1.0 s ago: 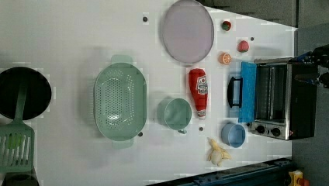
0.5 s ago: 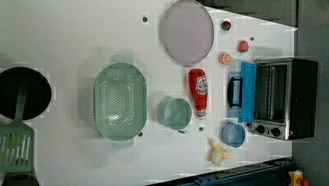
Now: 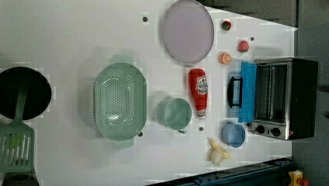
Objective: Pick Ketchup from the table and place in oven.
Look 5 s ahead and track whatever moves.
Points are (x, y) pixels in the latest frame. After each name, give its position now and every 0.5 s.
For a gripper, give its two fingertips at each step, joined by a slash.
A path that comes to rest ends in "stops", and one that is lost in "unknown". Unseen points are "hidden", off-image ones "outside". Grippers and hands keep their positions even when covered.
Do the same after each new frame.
red ketchup bottle: (198, 91) (198, 91) (198, 91) (198, 91) (198, 88) (202, 81) (232, 87) (261, 83) (280, 80) hidden hidden
robot gripper: outside (247, 81)/(247, 102) (229, 78)/(229, 100) (213, 79)/(213, 99) (200, 86)/(201, 96) (206, 80)/(206, 90) (235, 83)/(236, 92) (262, 80)/(263, 89) (277, 80)/(277, 89) (265, 88)/(265, 96) (272, 87)/(272, 95)

